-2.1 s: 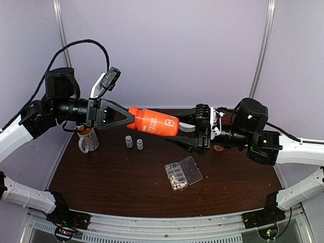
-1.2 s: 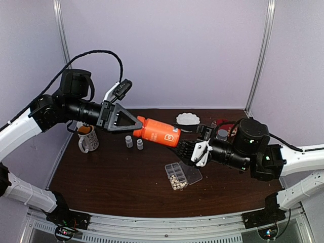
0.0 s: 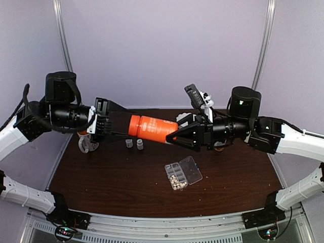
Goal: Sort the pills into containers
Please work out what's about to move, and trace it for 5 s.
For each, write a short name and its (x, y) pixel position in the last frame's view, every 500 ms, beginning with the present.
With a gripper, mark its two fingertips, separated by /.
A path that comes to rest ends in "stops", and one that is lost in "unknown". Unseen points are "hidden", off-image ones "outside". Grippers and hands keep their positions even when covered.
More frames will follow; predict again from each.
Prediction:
orange pill bottle: (153, 129) (164, 127) (175, 126) (181, 122) (175, 123) (164, 129) (157, 131) (156, 131) (156, 130) (157, 132) (158, 137)
robot's left gripper: (138, 115)/(135, 136) (147, 120)/(145, 132) (137, 104)/(138, 130) (119, 85)/(131, 119) (129, 104)/(136, 116) (135, 119)/(134, 118) (138, 124)/(138, 122) (139, 125)/(139, 124) (140, 126)/(140, 127) (142, 119)/(138, 137) (143, 126)/(140, 145)
robot's right gripper: (167, 139)/(166, 132) (170, 141)/(170, 143) (183, 138)/(185, 137) (196, 132)/(197, 121) (184, 139)/(188, 121) (173, 144)/(178, 124) (168, 145)/(172, 125) (166, 144)/(171, 123) (166, 145)/(170, 125) (171, 145)/(171, 130) (174, 144)/(171, 139)

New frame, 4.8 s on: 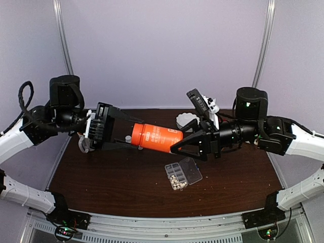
orange pill bottle: (157, 138) (158, 136) (170, 131) (176, 131) (161, 132) (155, 129) (152, 129) (150, 129) (146, 128) (148, 130) (149, 132)
robot's left gripper: (142, 124)/(137, 146) (143, 122)/(141, 141) (129, 111)/(132, 148) (126, 102)/(133, 120) (136, 116)/(134, 121) (135, 121)/(133, 125) (136, 124)/(134, 126) (135, 125)/(134, 127) (133, 116)/(131, 132) (134, 119)/(132, 139) (131, 121)/(129, 142)
robot's right gripper: (172, 148)/(171, 138) (174, 140)/(172, 138) (183, 140)/(184, 131) (186, 144)/(189, 127) (171, 145)/(176, 126) (165, 144)/(170, 124) (162, 143)/(167, 123) (161, 143)/(165, 124) (161, 142)/(163, 127) (162, 146)/(163, 133) (160, 148)/(160, 136)

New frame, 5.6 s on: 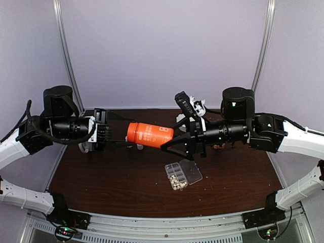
orange pill bottle: (150, 135) (154, 132) (161, 127) (156, 130) (155, 131) (154, 135) (153, 138) (150, 147) (148, 150) stops
robot's left gripper: (135, 122)/(134, 142) (138, 124)/(139, 140) (152, 120)/(159, 128) (149, 124)/(157, 128) (148, 127)/(156, 132) (148, 129)/(156, 133) (148, 130)/(157, 134) (151, 126)/(164, 131) (135, 125)/(150, 132) (125, 150)/(140, 158) (132, 152)/(145, 161)
robot's right gripper: (161, 148)/(164, 135) (182, 126)/(197, 109) (190, 128)/(209, 117) (192, 133)/(211, 124) (189, 136)/(207, 126) (189, 137)/(208, 128) (192, 137)/(210, 128) (192, 137)/(210, 128) (190, 140)/(206, 129) stops

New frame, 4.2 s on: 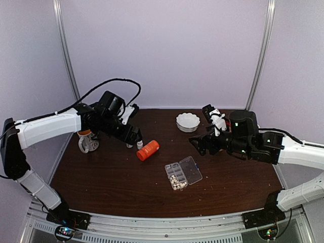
orange pill bottle: (148, 150) (148, 150) (148, 150) (148, 150) (148, 150) (149, 148) (148, 136) (134, 140) (131, 144) (130, 146) (149, 140)
robot's left gripper: (127, 133)/(142, 139) (128, 151)/(142, 159) (135, 152)/(146, 161) (136, 152)/(147, 162) (138, 150)/(148, 159) (140, 152)/(146, 158) (140, 132)/(148, 137) (124, 138)/(132, 141) (122, 142)/(130, 145) (121, 144)/(129, 147) (119, 134)/(133, 138)
robot's right gripper: (190, 139)/(207, 129) (190, 138)/(207, 127) (189, 138)/(205, 128) (189, 138)/(205, 128) (189, 139)/(205, 129) (189, 140)/(204, 129) (175, 153)/(183, 129) (144, 153)/(151, 128) (132, 153)/(138, 131) (130, 154)/(134, 138) (138, 152)/(143, 139)

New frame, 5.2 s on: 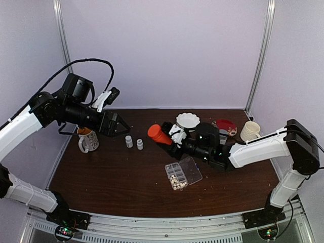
orange pill bottle: (161, 136) (180, 143) (199, 150) (211, 156) (213, 160) (214, 160) (214, 160) (214, 160) (214, 160) (213, 160) (211, 155)
robot's left gripper: (115, 126)/(130, 130) (115, 128)/(131, 134) (117, 130)/(133, 136) (119, 131)/(135, 138) (119, 132)/(135, 138) (119, 132)/(135, 139) (120, 130)/(135, 137) (119, 130)/(135, 137) (119, 129)/(134, 136) (117, 129)/(132, 136) (116, 128)/(132, 136)
robot's right gripper: (157, 143)/(164, 132) (199, 148)/(207, 143) (206, 158)/(214, 155) (206, 157)/(215, 154) (204, 158)/(218, 153) (211, 148)/(225, 145) (211, 134)/(231, 134) (206, 152)/(226, 148) (208, 159)/(223, 156) (209, 159)/(221, 156) (207, 151)/(217, 148)

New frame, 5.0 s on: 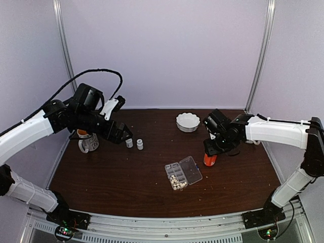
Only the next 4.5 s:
orange pill bottle: (211, 155) (202, 141) (198, 137) stops
robot's left gripper: (116, 128)/(132, 136) (111, 125)/(129, 132) (120, 126)/(136, 135) (130, 130)/(141, 137) (133, 135)/(142, 141) (136, 138)/(144, 143) (136, 137)/(144, 141) (137, 140)/(143, 143) (138, 142)/(142, 144) (140, 138)/(144, 140)
robot's right gripper: (207, 151)/(217, 148) (197, 131)/(207, 128) (192, 133)/(207, 129) (197, 118)/(212, 113) (199, 119)/(214, 115) (198, 118)/(213, 114) (196, 115)/(211, 112) (196, 116)/(210, 113) (195, 117)/(210, 113) (195, 124)/(209, 121)

